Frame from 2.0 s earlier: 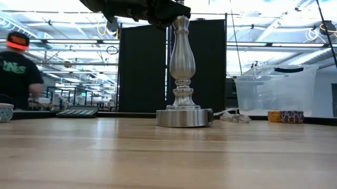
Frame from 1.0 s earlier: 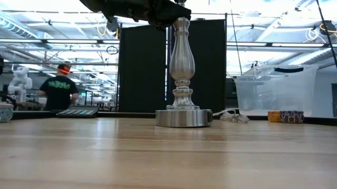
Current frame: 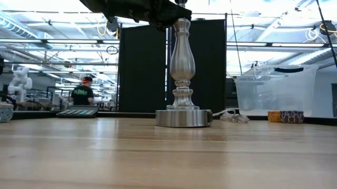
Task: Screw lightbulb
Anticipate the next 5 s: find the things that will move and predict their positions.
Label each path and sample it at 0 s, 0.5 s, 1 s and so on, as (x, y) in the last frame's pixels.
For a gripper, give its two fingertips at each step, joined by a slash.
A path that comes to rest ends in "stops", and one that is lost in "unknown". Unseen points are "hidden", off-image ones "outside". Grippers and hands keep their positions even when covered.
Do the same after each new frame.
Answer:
silver metal table lamp: (183, 71) (182, 71) (182, 71) (182, 71) (181, 70) (180, 69) (176, 70) (174, 70) (173, 70) (174, 71) (178, 72)
robot's left gripper: (192, 15)/(191, 12) (192, 16)/(191, 13) (192, 16)/(191, 13) (191, 13)/(189, 11) (188, 11)/(186, 8) (186, 19)/(184, 16) (183, 21)/(181, 19) (172, 26)/(170, 24) (174, 25)/(172, 22) (177, 26)/(175, 23) (182, 20)/(180, 17)

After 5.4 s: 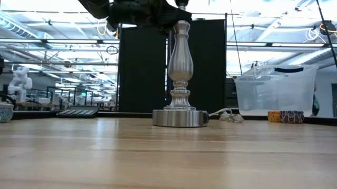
robot's left gripper: (194, 25)/(193, 22) (195, 26)/(195, 23) (195, 26)/(195, 24) (195, 27)/(195, 24) (195, 26)/(194, 23) (194, 19)/(192, 16) (194, 14)/(192, 11) (193, 13)/(190, 9) (192, 19)/(189, 16) (192, 21)/(190, 18) (194, 21)/(193, 18)

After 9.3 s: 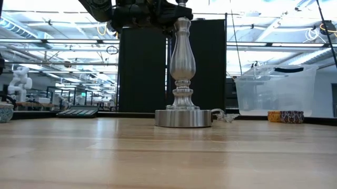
robot's left gripper: (193, 15)/(191, 12) (193, 16)/(191, 13) (194, 19)/(192, 15) (195, 21)/(194, 17) (195, 21)/(194, 18) (195, 19)/(194, 16) (196, 22)/(195, 19) (196, 23)/(195, 20) (196, 24)/(195, 21) stops

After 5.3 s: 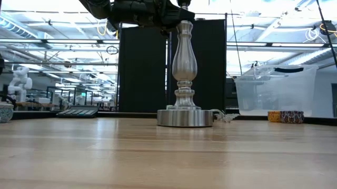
robot's left gripper: (195, 27)/(195, 24) (195, 24)/(194, 21) (195, 22)/(194, 19) (194, 18)/(193, 15) (191, 15)/(189, 12) (191, 17)/(189, 14) (193, 22)/(192, 19) stops

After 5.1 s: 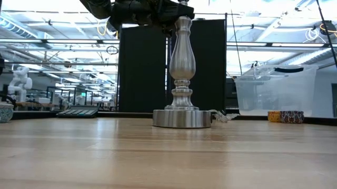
robot's left gripper: (194, 22)/(193, 18) (193, 17)/(191, 14) (193, 13)/(191, 9) (193, 9)/(191, 5) (192, 10)/(190, 6) (194, 16)/(192, 12) (196, 25)/(196, 21) stops

